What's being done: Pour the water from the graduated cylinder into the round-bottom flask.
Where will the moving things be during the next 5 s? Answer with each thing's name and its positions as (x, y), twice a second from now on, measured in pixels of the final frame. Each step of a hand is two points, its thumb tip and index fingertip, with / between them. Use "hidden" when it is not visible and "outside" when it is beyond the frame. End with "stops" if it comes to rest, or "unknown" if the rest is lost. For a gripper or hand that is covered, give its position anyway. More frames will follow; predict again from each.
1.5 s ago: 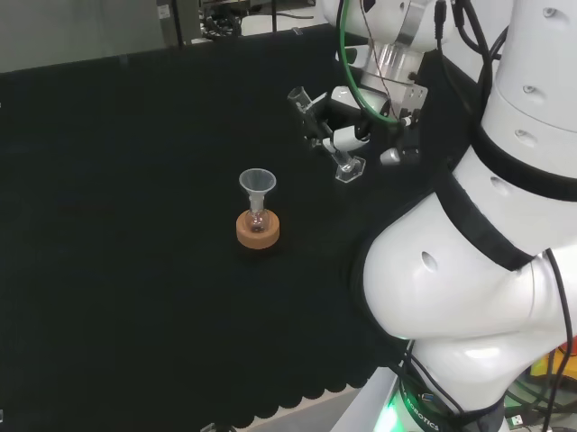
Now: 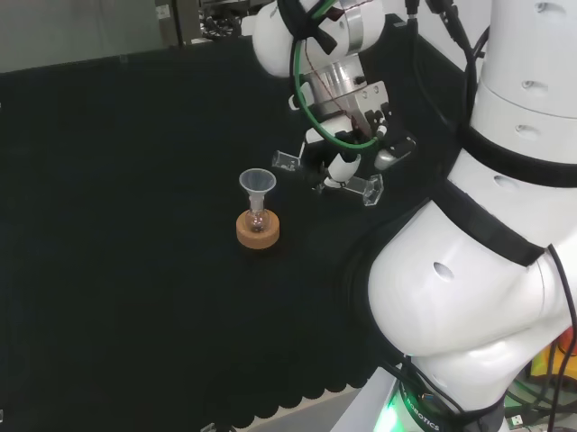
clear glass graduated cylinder: (326, 175) (325, 174) (325, 174) (327, 171) (328, 169) (328, 167) (326, 165) (325, 164) (325, 160) stops
white and black robot hand: (318, 188)/(307, 175) (317, 187)/(306, 175) (318, 186)/(306, 175) (320, 185)/(307, 175) (321, 183)/(308, 175) (321, 182)/(308, 175) (320, 181)/(307, 175) (320, 179)/(307, 174) (321, 176)/(307, 171) stops

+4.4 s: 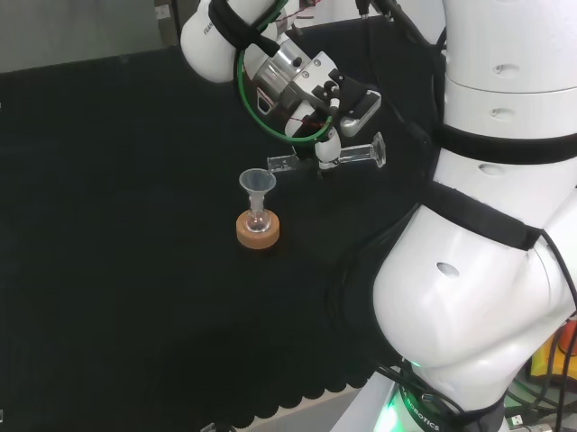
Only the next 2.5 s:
clear glass graduated cylinder: (325, 157) (325, 157) (324, 156) (321, 156) (321, 151) (320, 146)
white and black robot hand: (321, 173)/(307, 168) (319, 173)/(306, 168) (319, 172)/(305, 168) (316, 172)/(302, 168) (315, 166)/(301, 160) (314, 161)/(300, 152)

